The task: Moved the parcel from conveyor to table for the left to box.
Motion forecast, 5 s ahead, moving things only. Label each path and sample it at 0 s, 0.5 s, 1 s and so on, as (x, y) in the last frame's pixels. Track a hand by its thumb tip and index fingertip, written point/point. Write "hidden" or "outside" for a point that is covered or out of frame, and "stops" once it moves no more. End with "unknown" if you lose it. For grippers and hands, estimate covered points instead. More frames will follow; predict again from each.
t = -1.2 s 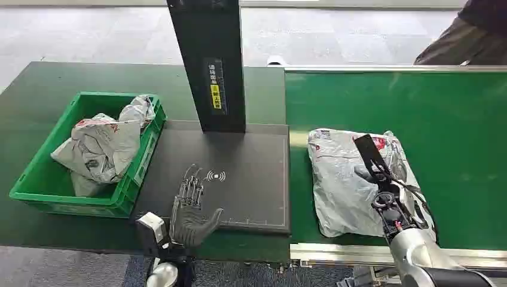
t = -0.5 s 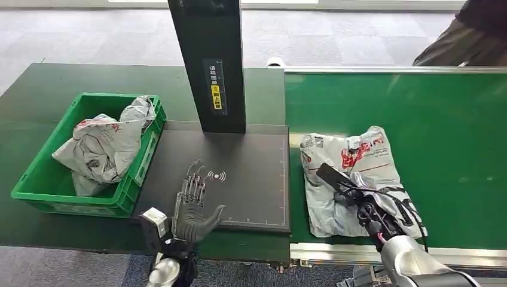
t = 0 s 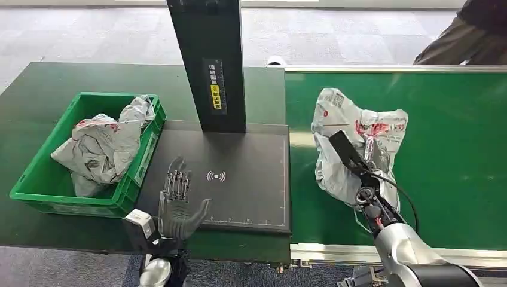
white plastic parcel with red print: (359, 149) (272, 155) (204, 163) (213, 177) (221, 191) (247, 196) (265, 197) (234, 185) (180, 163) (126, 140) (99, 133)
left robot hand: (208, 200)/(188, 169) (169, 186)/(143, 159) (144, 176)/(115, 152) (178, 187)/(149, 153) (211, 197)/(184, 154) (254, 209)/(246, 173) (270, 212)/(270, 189) (240, 194)/(233, 176) (193, 165)/(181, 150) (146, 137)/(129, 125) (120, 125)/(100, 115)
right robot hand: (354, 155)/(370, 138) (273, 157)/(284, 140) (214, 158)/(227, 137) (249, 153)/(286, 115) (283, 148)/(345, 93) (338, 151)/(443, 93) (366, 151)/(491, 97) (361, 149)/(479, 96) (351, 148)/(459, 94) (341, 147)/(439, 93) (338, 148)/(431, 95)

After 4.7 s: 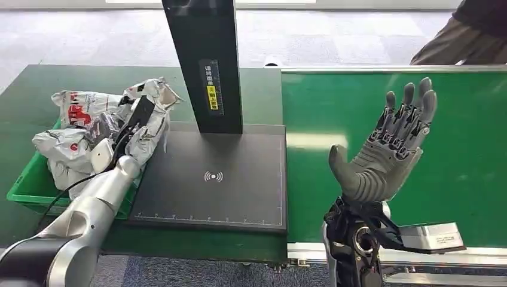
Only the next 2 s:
white plastic parcel with red print: (105, 132) (95, 134) (86, 137) (79, 139) (78, 139)
left robot hand: (127, 125)/(108, 115) (116, 126)/(95, 115) (105, 126)/(83, 116) (82, 125)/(62, 117) (14, 117)/(10, 125)
right robot hand: (337, 147)/(431, 92) (339, 148)/(431, 97) (341, 150)/(430, 102) (343, 152)/(428, 108) (343, 156)/(417, 119)

